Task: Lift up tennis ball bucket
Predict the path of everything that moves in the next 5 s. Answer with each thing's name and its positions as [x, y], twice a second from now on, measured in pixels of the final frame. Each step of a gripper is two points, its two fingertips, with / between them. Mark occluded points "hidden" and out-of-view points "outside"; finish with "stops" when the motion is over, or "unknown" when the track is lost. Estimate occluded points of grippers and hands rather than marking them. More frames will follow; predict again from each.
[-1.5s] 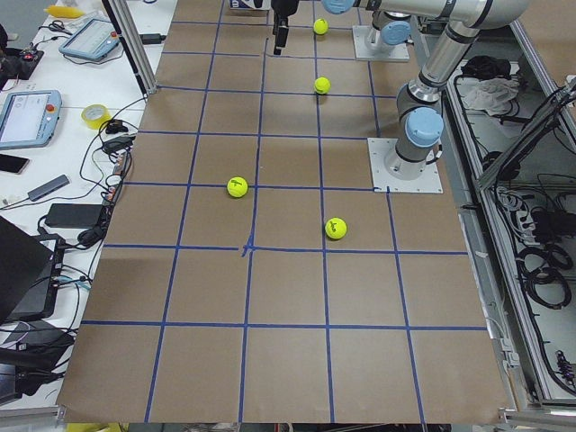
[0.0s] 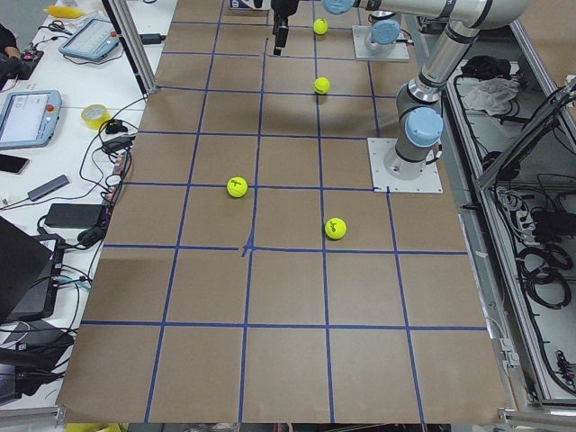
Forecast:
clear tennis ball can with white label: [247, 3] [247, 3] [247, 3] [247, 3] [247, 3] [247, 3] [243, 1] [239, 0] [234, 4] [232, 14] [231, 23]
left gripper: outside outside outside outside outside [241, 1]/[247, 9] outside outside outside outside [220, 25]/[240, 27]

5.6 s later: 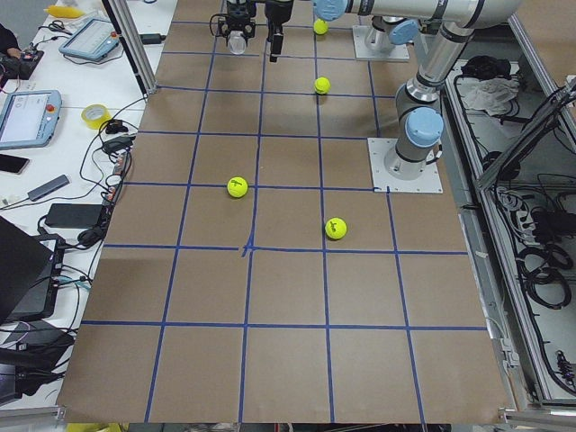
clear tennis ball can with white label: [237, 39] [241, 56] [246, 72] [251, 84] [256, 94] stops
left gripper: [227, 41]/[247, 42] [231, 59]/[251, 60] [236, 75]/[256, 76] [240, 86]/[261, 87] [244, 95]/[265, 97] [234, 75]/[255, 80] [224, 56]/[246, 63] outside outside outside outside
right gripper: [273, 62]/[275, 57] [274, 62]/[276, 57] [275, 62]/[276, 57] [275, 62]/[276, 57] [275, 62]/[276, 57] [275, 64]/[276, 58] [275, 65]/[276, 60] [274, 83]/[275, 78] [274, 104]/[274, 98] [268, 108]/[268, 102] [261, 110]/[261, 104]

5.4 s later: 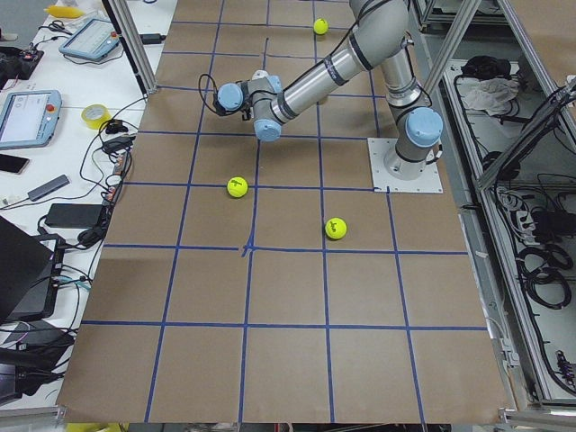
clear tennis ball can with white label: [257, 94] hidden hidden hidden [237, 74] [234, 76] [230, 79] [228, 82] stops
right gripper: [256, 112]/[256, 106] [253, 104]/[253, 100] [248, 93]/[248, 91] [240, 76]/[240, 74] [233, 65]/[233, 62] [230, 62]/[230, 59] [226, 60]/[227, 57] [225, 61]/[225, 59] [224, 62]/[225, 59] [223, 59]/[224, 55] [239, 46]/[241, 41]

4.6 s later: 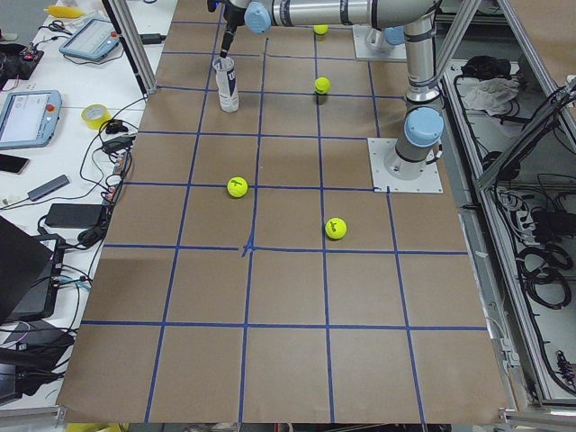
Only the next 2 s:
right gripper: [222, 58]/[224, 54] [244, 42]/[245, 38] [264, 42]/[265, 38] [274, 51]/[275, 46] [275, 56]/[275, 50]

